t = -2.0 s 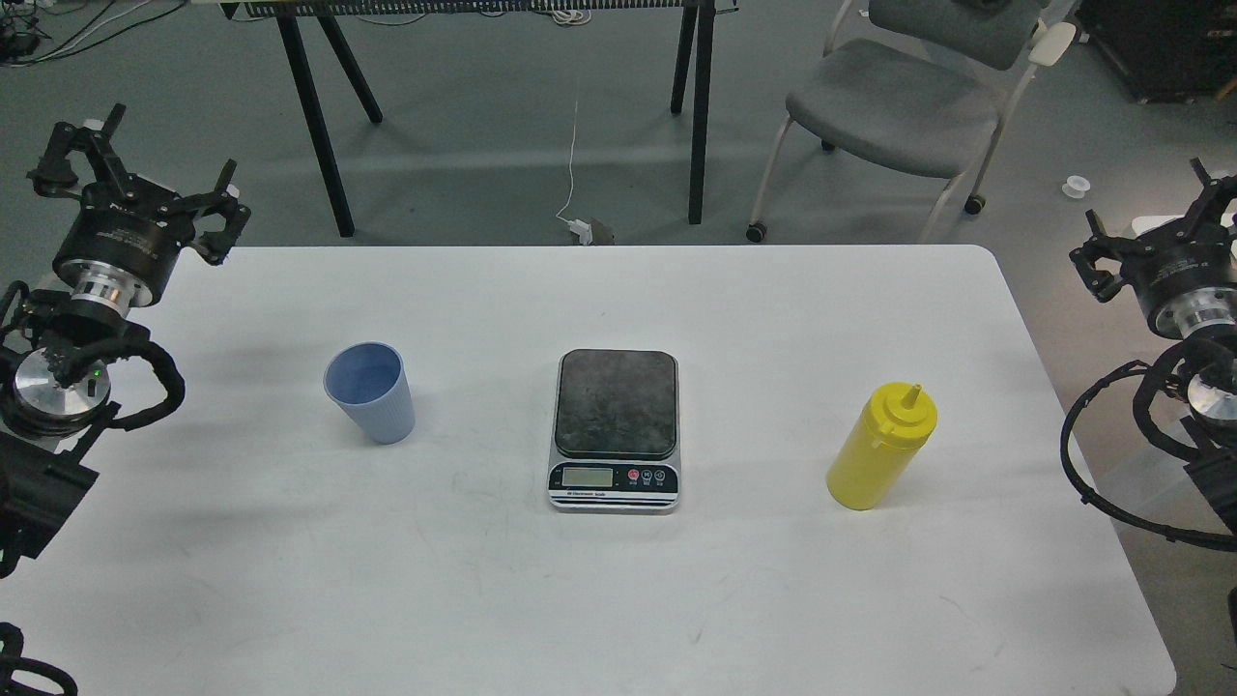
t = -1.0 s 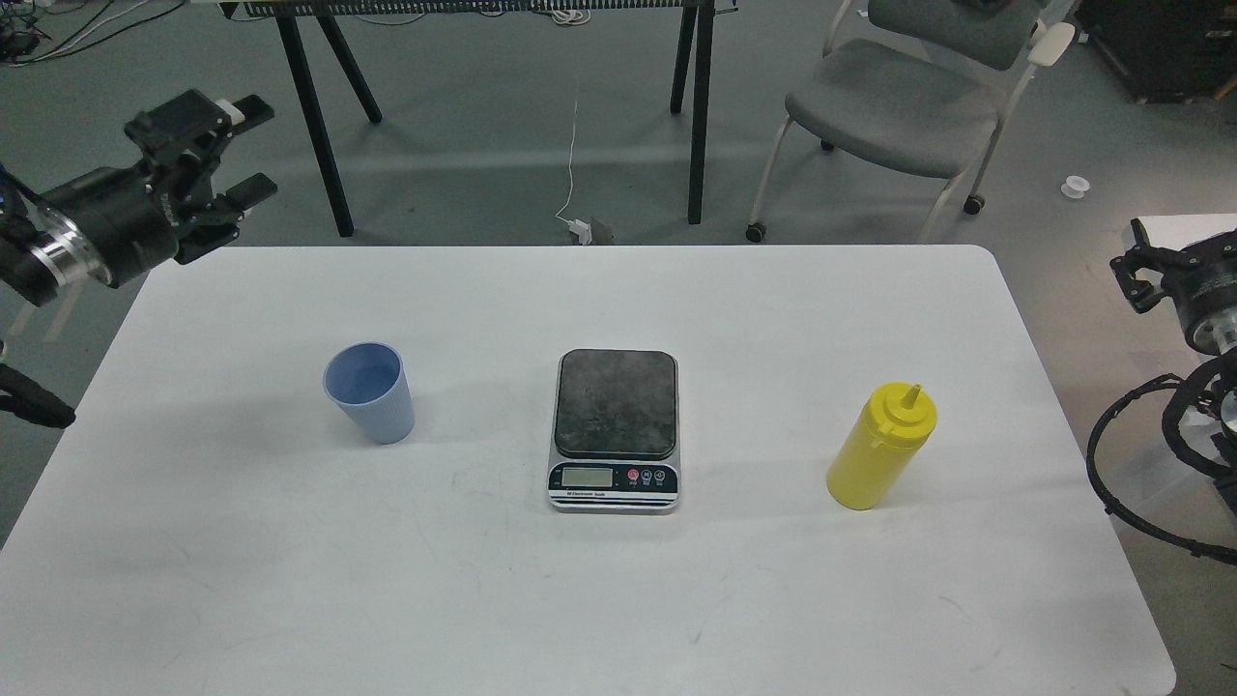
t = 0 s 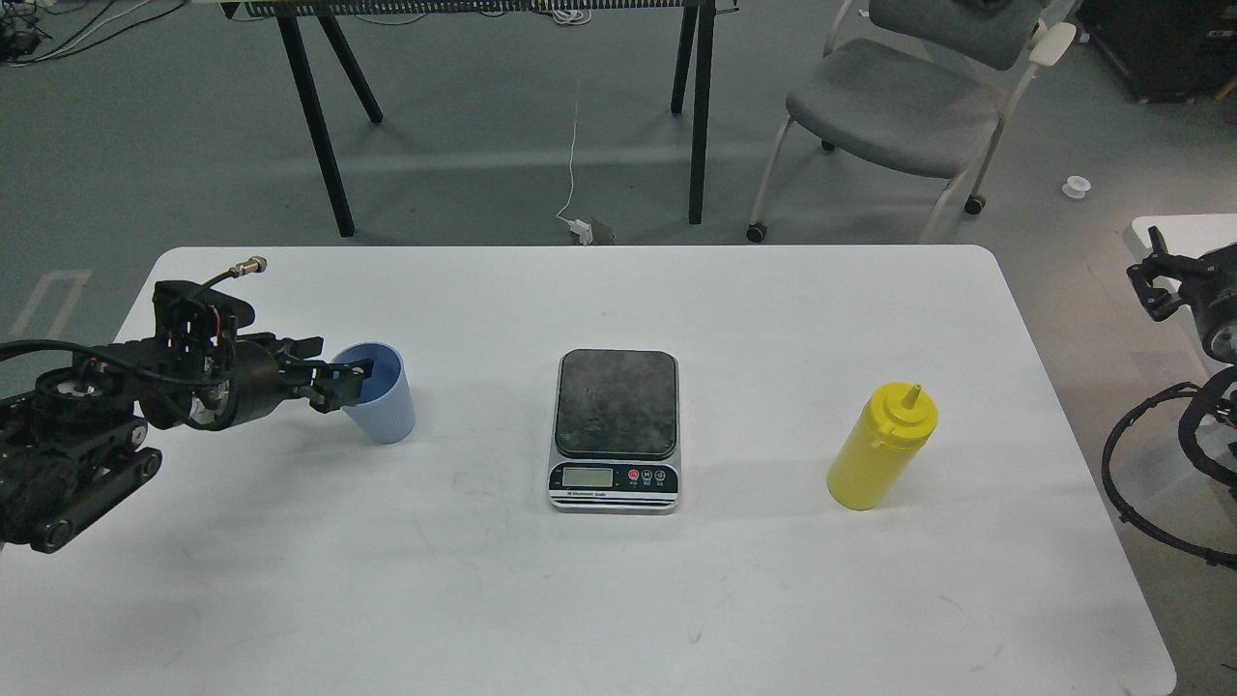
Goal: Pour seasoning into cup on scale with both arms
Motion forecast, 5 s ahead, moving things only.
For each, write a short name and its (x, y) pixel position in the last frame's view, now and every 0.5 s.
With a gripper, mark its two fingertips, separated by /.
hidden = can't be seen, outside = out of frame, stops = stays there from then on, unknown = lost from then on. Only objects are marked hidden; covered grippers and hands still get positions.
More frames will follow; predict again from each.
blue plastic cup: (373, 392) (383, 381) (583, 312) (632, 377) (624, 373) stops
yellow squeeze bottle: (881, 447) (881, 447) (881, 447) (881, 447) (881, 447) (881, 447) (881, 447) (880, 440) (878, 428) (876, 416) (827, 349)
robot's left gripper: (363, 362)/(338, 350) (362, 349)/(362, 349) (566, 274)/(565, 273) (625, 342)/(617, 334) (654, 332)/(603, 298) (605, 36)/(589, 112) outside outside/(438, 27) outside/(445, 45) outside/(441, 45) outside/(420, 36)
robot's right gripper: outside/(1161, 225) outside/(1162, 232) outside outside outside (1231, 336)/(1130, 385) (1023, 469)/(937, 506) (925, 473)/(843, 499) (927, 440)/(846, 459) (900, 398)/(859, 406) (950, 235)/(905, 252)

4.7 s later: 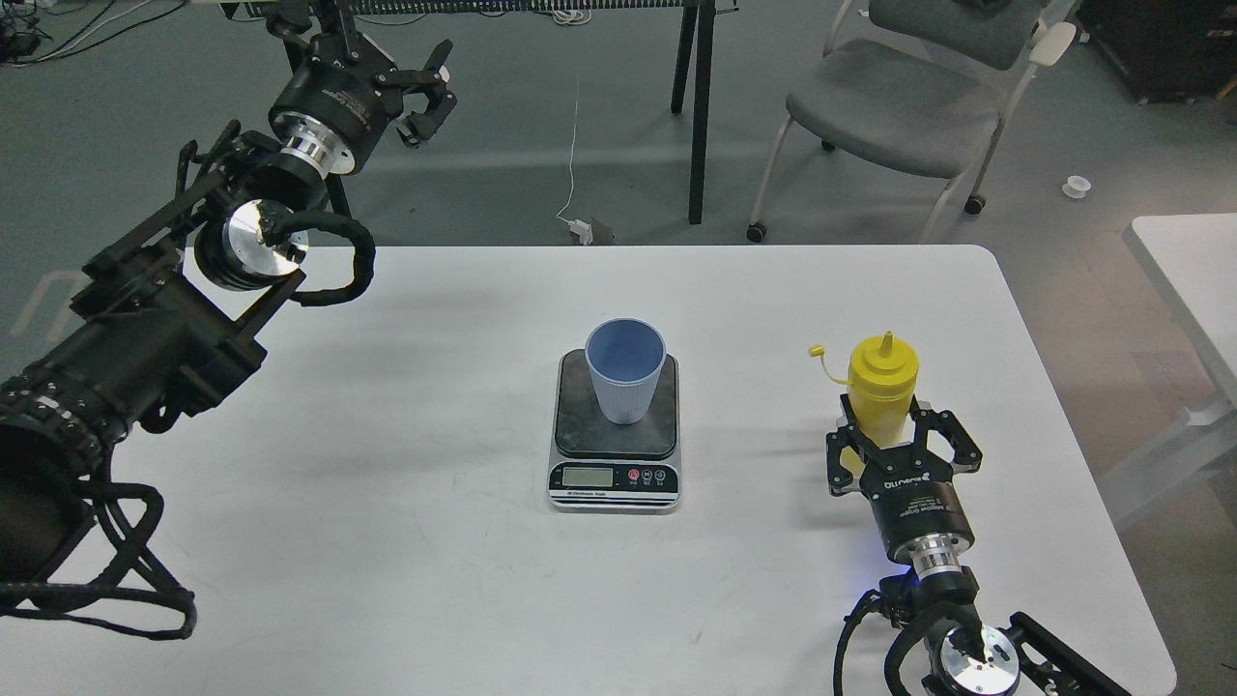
yellow squeeze bottle: (878, 404) (789, 309) (701, 214) (654, 181) (645, 214) (665, 193) (777, 164) (884, 242) (880, 334) (868, 383) (871, 410)
robot's left gripper: outside/(440, 42) outside/(413, 38) (275, 47)/(365, 107) (268, 57)/(359, 114) (252, 32)/(348, 92) (249, 34)/(345, 94) (253, 32)/(349, 92) (261, 39)/(354, 100) (272, 36)/(365, 98) (276, 38)/(368, 100) (282, 45)/(372, 107)
robot's right gripper: (905, 374)/(864, 381) (910, 138)/(869, 166) (662, 132)/(674, 152) (638, 211)/(662, 197) (604, 245)/(627, 230) (608, 239)/(631, 225) (779, 140)/(786, 161) (924, 204)/(896, 229) (877, 321)/(843, 334) (876, 381)/(834, 396) (926, 415)/(847, 438)

